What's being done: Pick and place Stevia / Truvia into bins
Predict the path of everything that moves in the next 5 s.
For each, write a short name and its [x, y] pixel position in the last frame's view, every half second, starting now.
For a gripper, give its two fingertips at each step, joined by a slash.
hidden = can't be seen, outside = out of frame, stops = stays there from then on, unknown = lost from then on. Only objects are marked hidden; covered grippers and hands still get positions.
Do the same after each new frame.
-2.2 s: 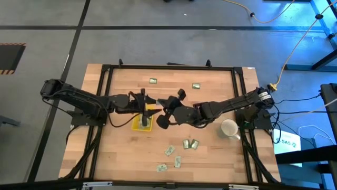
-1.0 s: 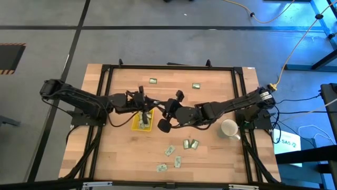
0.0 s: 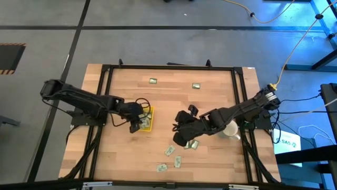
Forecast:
green sweetener packet: [194, 144] [194, 144] hidden hidden hidden hidden hidden hidden hidden hidden [159, 135]
robot's left gripper: [142, 123]/[142, 123] [143, 118]/[144, 120] [148, 112]/[148, 114] [149, 111]/[149, 113] [149, 111]/[149, 113] [149, 111]/[149, 113] [149, 111]/[149, 113] [149, 111]/[149, 113] [149, 111]/[149, 113] [159, 116]/[158, 121] [162, 125]/[159, 131]
robot's right gripper: [173, 126]/[175, 122] [181, 132]/[183, 128] [187, 138]/[189, 135] [193, 143]/[195, 141] [197, 145]/[199, 142] [193, 146]/[195, 144] [192, 148]/[195, 144] [195, 148]/[197, 147] [195, 148]/[195, 148] [172, 140]/[172, 139] [161, 135]/[161, 134]

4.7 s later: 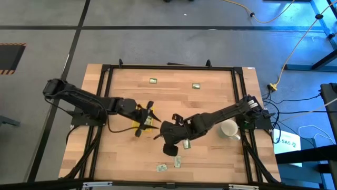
green sweetener packet: hidden [159, 135] [158, 135] [158, 135] [158, 135] [156, 130] [144, 119] stops
robot's left gripper: [161, 122]/[159, 128] [161, 128]/[158, 134] [160, 131]/[158, 135] [159, 133]/[158, 134] [159, 133]/[159, 133] [155, 128]/[155, 128] [143, 118]/[143, 118] [143, 117]/[143, 118] [146, 112]/[146, 115] stops
robot's right gripper: [164, 136]/[164, 136] [161, 135]/[161, 135] [160, 137]/[160, 137] [160, 136]/[160, 136] [160, 136]/[160, 136] [170, 134]/[172, 130] [173, 133]/[174, 129] [170, 137]/[172, 133] [179, 138]/[181, 134] [184, 140]/[186, 136] [185, 147]/[187, 145]

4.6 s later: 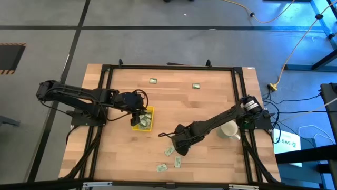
green sweetener packet: [186, 144] hidden hidden hidden hidden hidden [152, 137] [151, 137] [150, 132] [147, 126] [143, 120]
robot's left gripper: [147, 110]/[147, 113] [147, 110]/[147, 113] [147, 110]/[147, 113] [147, 110]/[147, 113] [151, 110]/[151, 113] [153, 125]/[151, 129] [151, 132]/[149, 136] [151, 133]/[150, 135] [150, 135]/[150, 135] [145, 119]/[145, 119] [141, 118]/[141, 118]
robot's right gripper: [185, 142]/[187, 139] [187, 147]/[188, 145] [190, 146]/[191, 144] [190, 144]/[190, 144] [181, 144]/[181, 144] [158, 138]/[158, 138] [153, 138]/[153, 138] [153, 138]/[153, 138] [153, 137]/[154, 136] [164, 137]/[165, 133] [169, 142]/[170, 137]

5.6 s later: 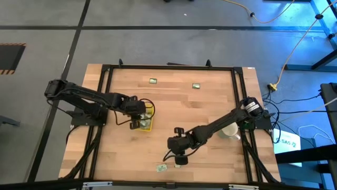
pale green sweetener packet: [170, 150] [170, 150] [169, 150] [169, 150] hidden [149, 140] [148, 138] [147, 137] [146, 129] [145, 125] [145, 122]
robot's left gripper: [141, 114]/[141, 117] [147, 112]/[148, 116] [147, 112]/[148, 116] [147, 114]/[147, 117] [152, 127]/[150, 131] [153, 128]/[151, 131] [151, 133]/[150, 136] [149, 137]/[149, 137] [149, 131]/[149, 131] [144, 122]/[144, 122] [144, 120]/[145, 121]
robot's right gripper: [172, 152]/[172, 147] [173, 152]/[172, 148] [175, 150]/[175, 148] [176, 147]/[176, 147] [162, 137]/[162, 137] [155, 139]/[155, 139] [154, 135]/[154, 135] [152, 135]/[152, 135] [161, 137]/[161, 133] [171, 149]/[171, 144] [176, 157]/[176, 152]

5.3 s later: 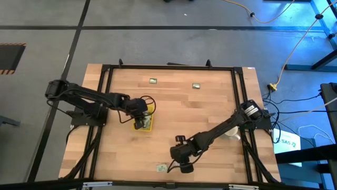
pale green sweetener packet: [177, 161] [177, 161] [177, 161] [171, 155] [165, 148] [160, 143] [156, 141] [154, 140] [152, 139] [147, 128] [144, 121]
robot's left gripper: [145, 117]/[145, 119] [148, 115]/[149, 117] [148, 115]/[148, 117] [149, 116]/[149, 118] [155, 122]/[153, 125] [157, 133]/[154, 136] [155, 140]/[152, 143] [154, 141]/[153, 143] [153, 142]/[153, 142] [148, 124]/[148, 124] [146, 119]/[146, 120]
robot's right gripper: [176, 160]/[176, 155] [178, 160]/[177, 156] [181, 159]/[180, 156] [180, 156]/[180, 156] [173, 143]/[173, 143] [161, 142]/[161, 142] [159, 139]/[159, 139] [157, 139]/[157, 139] [156, 139]/[156, 137] [161, 145]/[160, 140] [163, 153]/[162, 148]

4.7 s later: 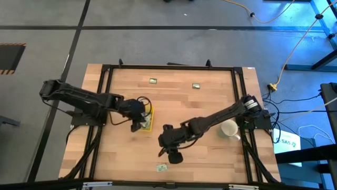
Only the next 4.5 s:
pale green sweetener packet: [162, 168] [162, 168] [162, 168] [162, 168] [162, 167] [161, 156] [159, 151] [156, 154] [154, 150] [153, 149]
robot's left gripper: [146, 121]/[146, 121] [147, 117]/[147, 119] [150, 115]/[150, 117] [150, 115]/[150, 117] [149, 116]/[150, 118] [154, 120]/[153, 122] [157, 134]/[154, 137] [156, 140]/[153, 144] [154, 145]/[150, 149] [153, 145]/[151, 149]
robot's right gripper: [162, 152]/[161, 147] [164, 158]/[163, 153] [163, 167]/[162, 164] [166, 168]/[165, 165] [166, 167]/[166, 167] [166, 155]/[166, 155] [158, 150]/[158, 150] [158, 154]/[158, 154] [157, 151]/[157, 151] [156, 149]/[156, 149]

